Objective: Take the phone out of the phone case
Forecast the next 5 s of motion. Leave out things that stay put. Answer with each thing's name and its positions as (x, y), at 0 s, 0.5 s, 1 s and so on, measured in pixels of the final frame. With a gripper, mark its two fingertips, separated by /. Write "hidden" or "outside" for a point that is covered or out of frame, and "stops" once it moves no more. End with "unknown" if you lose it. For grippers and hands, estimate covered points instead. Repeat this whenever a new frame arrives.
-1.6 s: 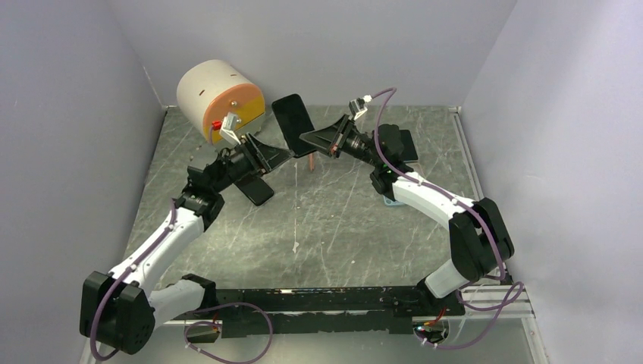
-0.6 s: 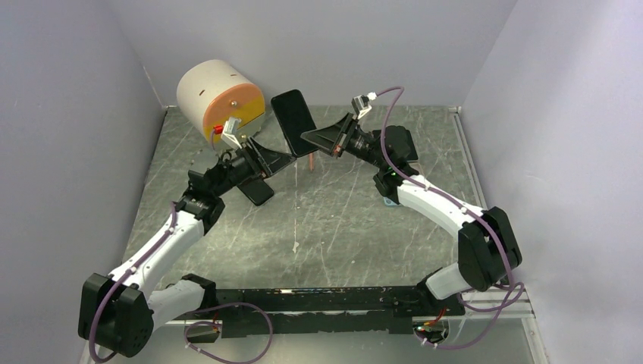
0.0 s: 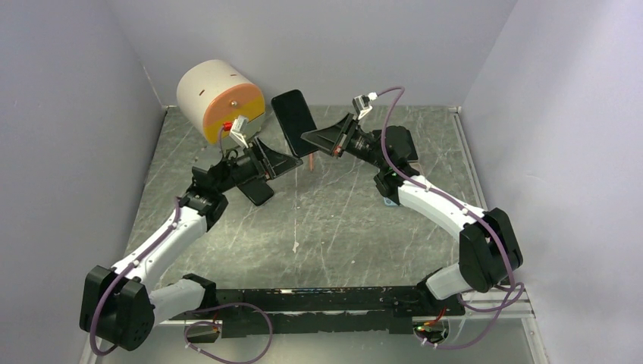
black phone: (293, 123) (294, 123) (295, 124) (301, 128) (314, 136) (331, 144) (349, 158) (357, 155) stops
black phone case: (293, 123) (294, 123) (295, 124) (288, 127) (268, 133) (247, 141) (256, 168) (264, 170) stops
robot's left gripper: (294, 162)/(302, 160) (296, 160)/(302, 158) (298, 151)/(303, 149) (302, 147)/(302, 147) (275, 139)/(276, 139) (252, 161)/(253, 161) (258, 188)/(259, 188) (268, 190)/(269, 189) stops
robot's right gripper: (302, 135)/(302, 135) (302, 137)/(302, 137) (300, 140)/(300, 140) (302, 141)/(302, 141) (301, 157)/(301, 157) (335, 155)/(336, 155) (351, 165)/(352, 165) (358, 162)/(359, 162) (358, 160)/(365, 165) (356, 159)/(374, 160) (340, 161)/(357, 154)

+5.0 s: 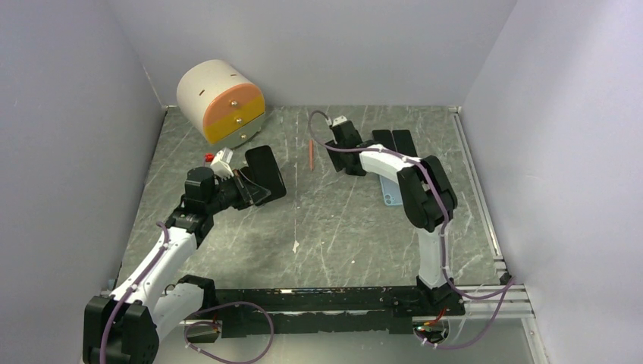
black phone: (356, 158) (360, 157) (364, 155) (368, 154) (368, 152) stops
black phone case: (265, 173) (265, 172) (265, 172) (265, 171) (265, 174) (265, 174) (265, 174) (265, 174) (268, 173) (275, 173) (281, 173)
robot's left gripper: (268, 192)/(269, 192) (268, 192)/(269, 192) (268, 191)/(269, 190) (268, 190)/(269, 189) (268, 192)/(269, 192) (268, 192)/(269, 191) (268, 192)/(269, 192) (268, 192)/(269, 192) (270, 192)/(271, 191) (277, 190)/(278, 190) (283, 192)/(283, 191)
robot's right gripper: (341, 164)/(357, 156) (350, 167)/(359, 161) (359, 163)/(364, 159) (356, 155)/(361, 152) (357, 148)/(361, 146) (355, 155)/(366, 150) (353, 176)/(370, 172) (351, 172)/(369, 169) (348, 170)/(367, 168) (304, 160)/(322, 157) (293, 171)/(307, 169)

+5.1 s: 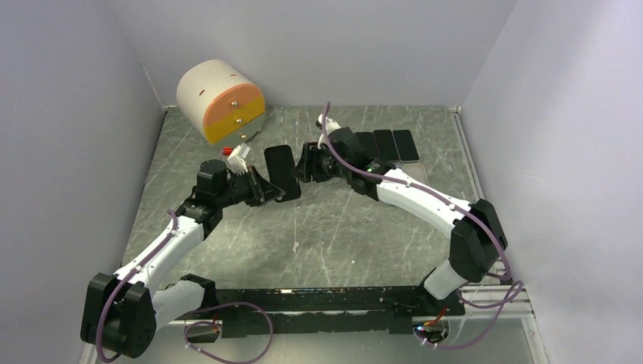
black phone case: (282, 173) (285, 175) (322, 175) (360, 186) (368, 191) (368, 191) (369, 191) (373, 189) stops
robot's left gripper: (283, 192)/(284, 192) (285, 192)/(286, 192) (269, 195)/(286, 192) (238, 189)/(264, 186) (229, 189)/(257, 187) stops
robot's right gripper: (293, 173)/(305, 170) (298, 175)/(298, 175) (334, 174)/(334, 174) (377, 184)/(377, 184) (373, 188)/(386, 186) (347, 192)/(367, 182) (359, 193)/(377, 180) (358, 191)/(377, 179) (354, 213)/(377, 208) (356, 213)/(378, 211) (357, 208)/(379, 206)

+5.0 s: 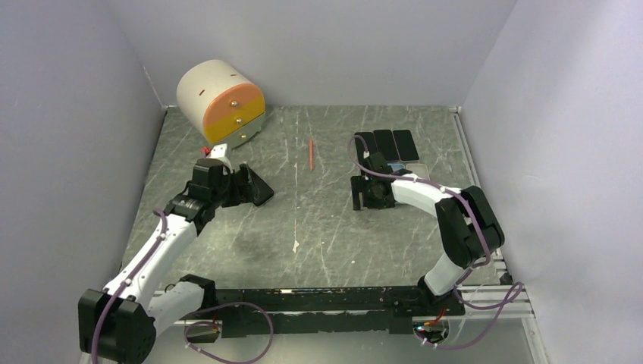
black phone with dark case: (253, 186) (253, 186) (253, 186) (254, 187) (257, 199) (270, 205) (278, 199) (280, 195) (287, 177) (297, 152) (291, 147)
robot's left gripper: (231, 194)/(257, 190) (236, 201)/(261, 188) (241, 193)/(262, 176) (241, 194)/(261, 179) (248, 203)/(265, 191) (266, 209)/(282, 195) (275, 208)/(289, 192) (274, 201)/(288, 187) (257, 182)/(276, 169) (259, 162)/(275, 153) (277, 150)/(285, 144)
robot's right gripper: (357, 207)/(379, 206) (357, 184)/(384, 181) (367, 185)/(395, 181) (365, 187)/(393, 182) (351, 194)/(375, 188) (320, 208)/(339, 201) (289, 206)/(304, 202) (288, 205)/(289, 205) (296, 190)/(298, 190) (306, 164)/(307, 164) (298, 162)/(298, 162)

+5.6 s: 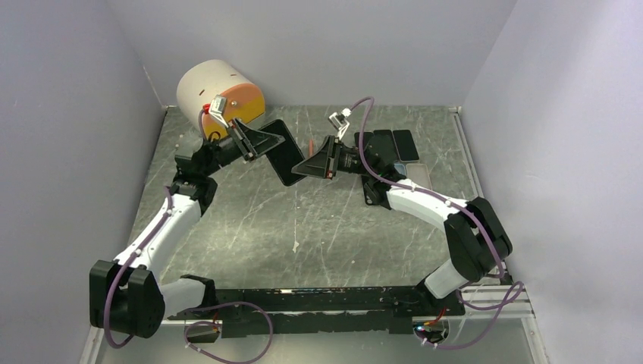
black phone with dark case: (284, 152) (283, 148) (278, 140) (275, 134) (276, 133) (280, 136) (287, 142) (281, 143) (279, 139) stops
robot's left gripper: (283, 138)/(283, 137) (278, 136)/(278, 135) (268, 126)/(268, 125) (268, 122)/(268, 121) (270, 122)/(270, 121) (272, 125)/(272, 123) (283, 130)/(282, 129) (276, 131)/(276, 129) (276, 129)/(276, 128) (273, 125)/(273, 124) (271, 126)/(271, 124)
robot's right gripper: (292, 169)/(292, 169) (290, 167)/(293, 164) (284, 172)/(286, 168) (285, 164)/(286, 162) (287, 158)/(288, 157) (287, 161)/(288, 160) (293, 170)/(293, 170) (290, 178)/(294, 168) (286, 164)/(288, 160) (282, 163)/(283, 162) (280, 165)/(281, 160)

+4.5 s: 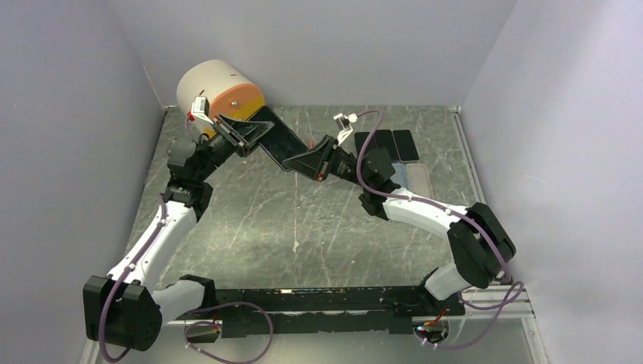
black phone with dark case: (277, 139) (277, 139) (276, 139) (281, 140) (277, 150) (275, 153) stops
robot's left gripper: (273, 125)/(273, 124) (271, 126)/(271, 124) (272, 129)/(272, 127) (278, 129)/(278, 126) (275, 137)/(276, 135) (277, 135)/(278, 134) (279, 140)/(279, 140) stops
robot's right gripper: (282, 163)/(283, 162) (280, 165)/(281, 160) (280, 168)/(281, 163) (285, 175)/(288, 166) (298, 176)/(300, 169) (301, 188)/(302, 172) (294, 186)/(293, 175) (290, 184)/(289, 181) (289, 176)/(289, 176) (294, 191)/(293, 181) (290, 184)/(289, 178)

